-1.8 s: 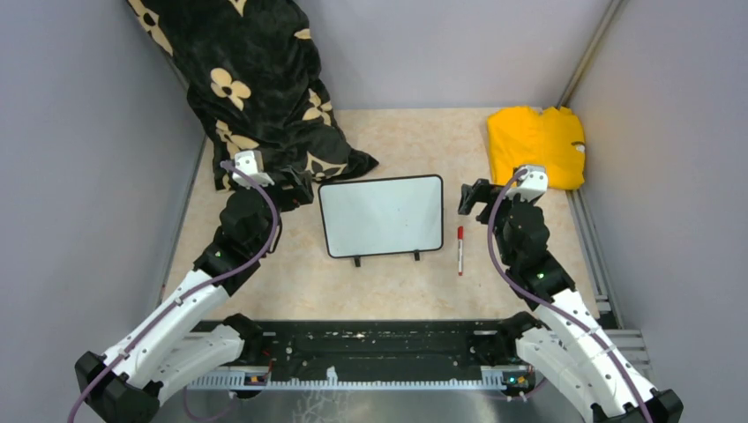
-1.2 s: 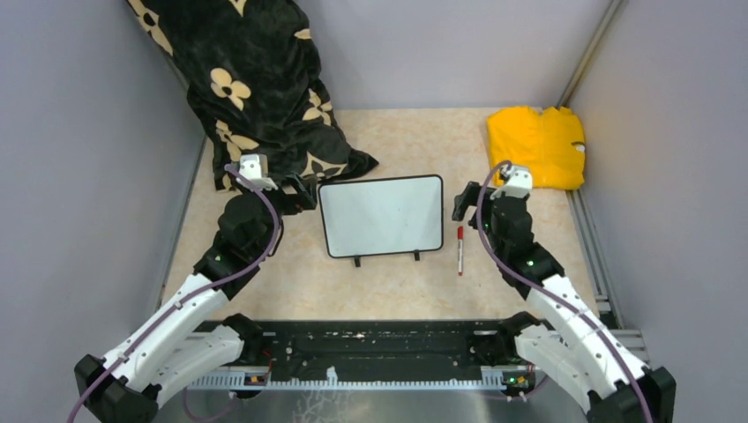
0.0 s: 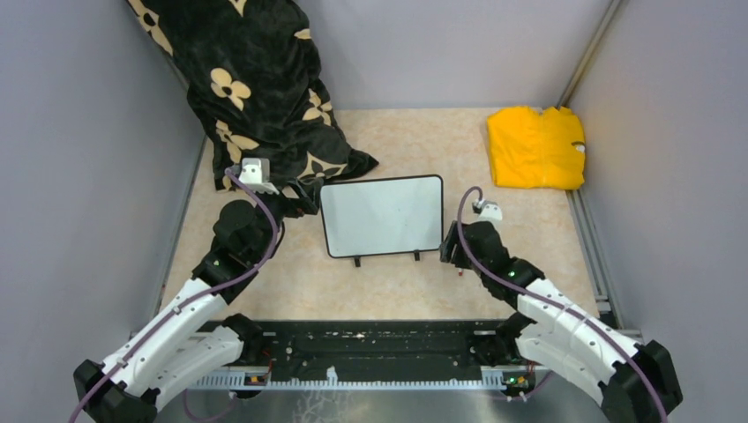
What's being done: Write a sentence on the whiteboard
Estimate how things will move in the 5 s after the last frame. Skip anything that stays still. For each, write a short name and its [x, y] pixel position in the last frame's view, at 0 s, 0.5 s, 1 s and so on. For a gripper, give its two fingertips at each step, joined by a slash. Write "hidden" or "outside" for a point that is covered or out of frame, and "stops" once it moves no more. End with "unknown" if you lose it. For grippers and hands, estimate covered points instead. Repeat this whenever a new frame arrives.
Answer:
robot's right gripper: [441, 246]/[461, 249] [421, 258]/[440, 259] [411, 251]/[428, 252] [414, 252]/[420, 252] [419, 258]/[425, 258] [420, 258]/[426, 257] [414, 258]/[425, 257] [425, 244]/[446, 245] [451, 256]/[466, 259] [456, 260]/[466, 263] [463, 258]/[467, 259]

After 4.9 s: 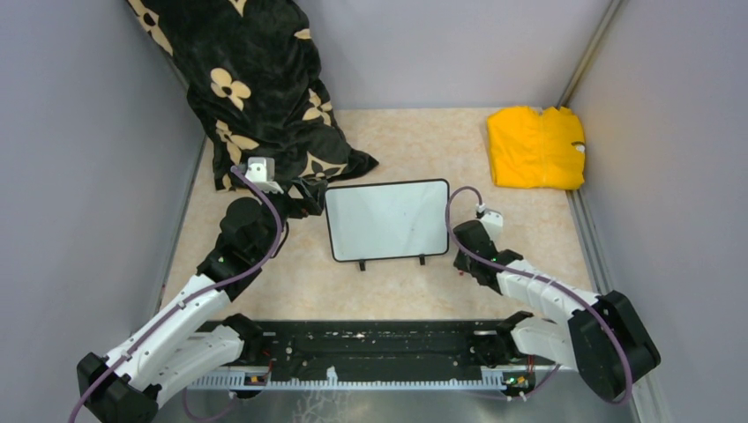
white marker: [465, 251] [478, 252] [478, 252] [478, 252] [478, 252] [477, 251] [476, 251] [489, 220] [437, 225] [388, 240] [377, 242]
red marker cap: hidden hidden hidden hidden hidden hidden hidden [498, 194] [432, 199] [376, 217] [366, 219]
robot's left gripper: [293, 180]/[325, 180] [293, 180]/[325, 180] [294, 180]/[325, 181] [294, 180]/[325, 181] [293, 180]/[324, 180] [292, 180]/[324, 180] [292, 180]/[323, 180] [296, 179]/[326, 181] [350, 195]/[363, 219] [367, 211]/[370, 233] [371, 214]/[372, 228]
robot's right gripper: [461, 258]/[465, 259] [473, 256]/[480, 258] [473, 245]/[487, 250] [474, 250]/[484, 253] [474, 245]/[481, 247] [472, 244]/[480, 246] [476, 243]/[477, 244] [494, 208]/[495, 208] [432, 212]/[433, 211] [379, 231]/[379, 230] [369, 233]/[369, 231]

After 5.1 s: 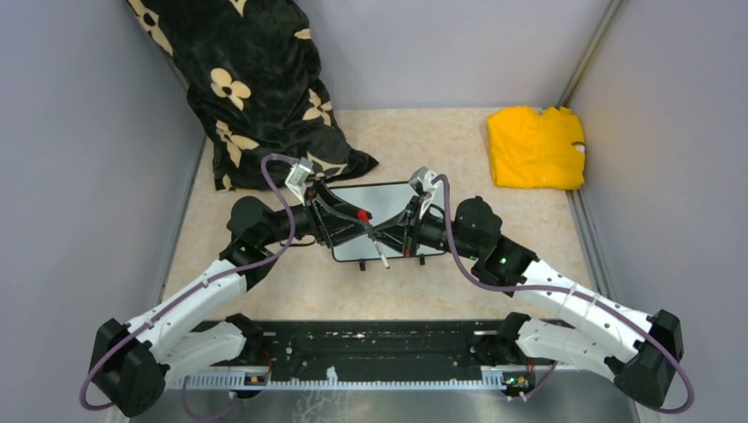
white marker: [375, 242] [374, 242] [372, 244] [368, 244] [368, 248] [373, 249] [377, 248] [383, 254] [400, 250] [414, 252] [419, 255]
red marker cap: [365, 220] [365, 219] [364, 221] [356, 219] [355, 222] [358, 225] [359, 225] [348, 204] [312, 176] hidden [307, 242]
robot's left gripper: [371, 215]/[372, 226] [371, 218]/[372, 222] [369, 220]/[369, 220] [362, 217]/[362, 217] [360, 219]/[360, 219] [362, 222]/[362, 222] [362, 221]/[362, 221] [352, 201]/[352, 201] [318, 172]/[318, 172] [302, 221]/[302, 221] [306, 241]/[306, 241]
robot's right gripper: [369, 231]/[370, 230] [369, 232]/[369, 231] [365, 240]/[373, 228] [357, 245]/[364, 233] [357, 242]/[358, 241] [364, 245]/[364, 244] [368, 243]/[368, 242] [374, 249]/[375, 248] [391, 246]/[392, 244] [406, 245]/[407, 244] [411, 249]/[413, 248]

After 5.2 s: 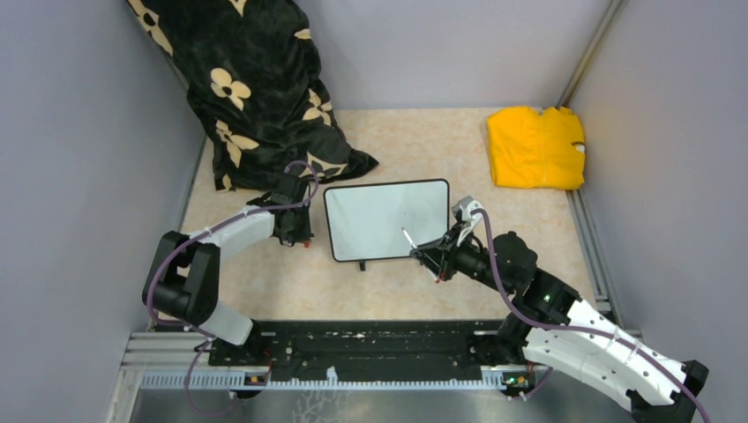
white marker: [421, 256] [421, 256] [419, 255] [403, 245] [382, 241] [374, 250] [375, 247] [379, 229] [379, 212] [375, 202] [379, 202]
robot's left gripper: [306, 240]/[308, 240] [305, 239]/[315, 238] [286, 212]/[310, 205] [323, 175]/[339, 183] [358, 207]/[360, 227] [365, 223]/[363, 236] [365, 233]/[364, 234] [362, 219]/[362, 219] [350, 194]/[350, 194] [345, 189]/[345, 189] [345, 188]/[345, 188]
robot's right gripper: [412, 249]/[413, 248] [413, 250]/[414, 249] [414, 251]/[415, 250] [393, 240]/[394, 239] [372, 236]/[373, 235] [364, 245]/[365, 244] [364, 246]/[365, 245] [365, 247]/[375, 228] [364, 221]/[374, 208] [357, 209]/[363, 202] [356, 198]/[360, 193]

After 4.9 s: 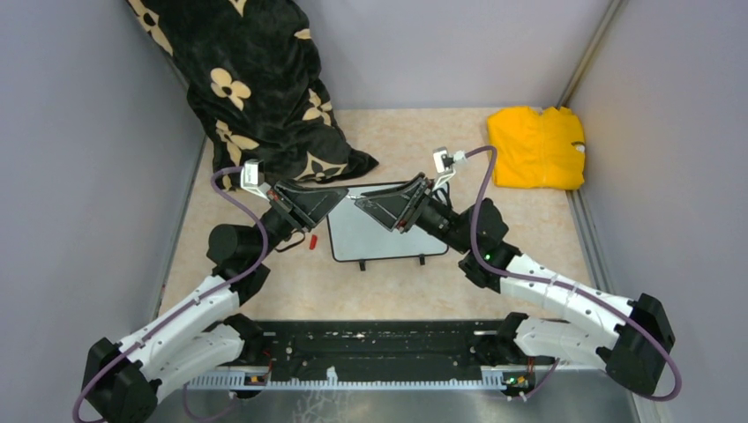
white marker: [379, 202] [379, 200] [379, 201] [380, 204] [392, 202] [415, 198] [414, 206] [410, 217] [398, 231] [394, 237] [395, 241]
robot's left gripper: [345, 188]/[345, 188] [344, 186]/[344, 186] [345, 187]/[345, 187] [347, 191]/[346, 193] [326, 194]/[334, 201] [292, 189]/[324, 197] [277, 201]/[310, 197] [280, 191]/[315, 188] [298, 202]/[327, 206] [311, 221]/[331, 220] [310, 215]/[331, 215]
robot's right gripper: [356, 200]/[359, 195] [356, 192]/[358, 190] [357, 193]/[358, 192] [360, 198]/[361, 197] [390, 197]/[392, 195] [401, 193]/[404, 191] [400, 193]/[404, 192] [398, 202]/[402, 200] [385, 225]/[388, 223] [382, 233]/[385, 232] [384, 235]/[387, 233]

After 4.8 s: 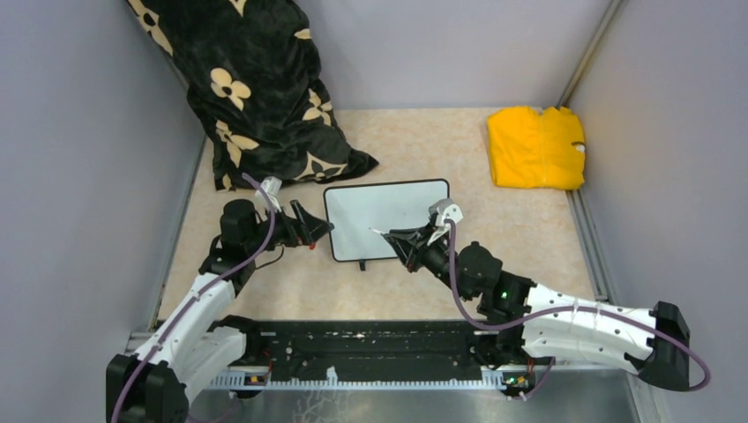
white marker: [396, 240] [393, 244] [390, 245] [392, 243] [393, 242] [391, 241] [388, 238] [384, 234] [376, 229] [372, 229] hidden
robot's left gripper: [312, 225]/[331, 224] [317, 212]/[335, 211] [304, 205]/[325, 197] [289, 199]/[314, 197] [302, 198]/[324, 198] [328, 213]/[341, 221] [339, 220]/[345, 227] [337, 221]/[340, 224] stops
robot's right gripper: [386, 233]/[389, 231] [379, 240]/[382, 238] [379, 240]/[382, 237] [382, 238]/[384, 235] [382, 237]/[385, 235] [380, 235]/[382, 232] [378, 233]/[380, 230] [370, 226]/[374, 224] [364, 218]/[368, 216] [362, 219]/[365, 218] [358, 211]/[362, 209]

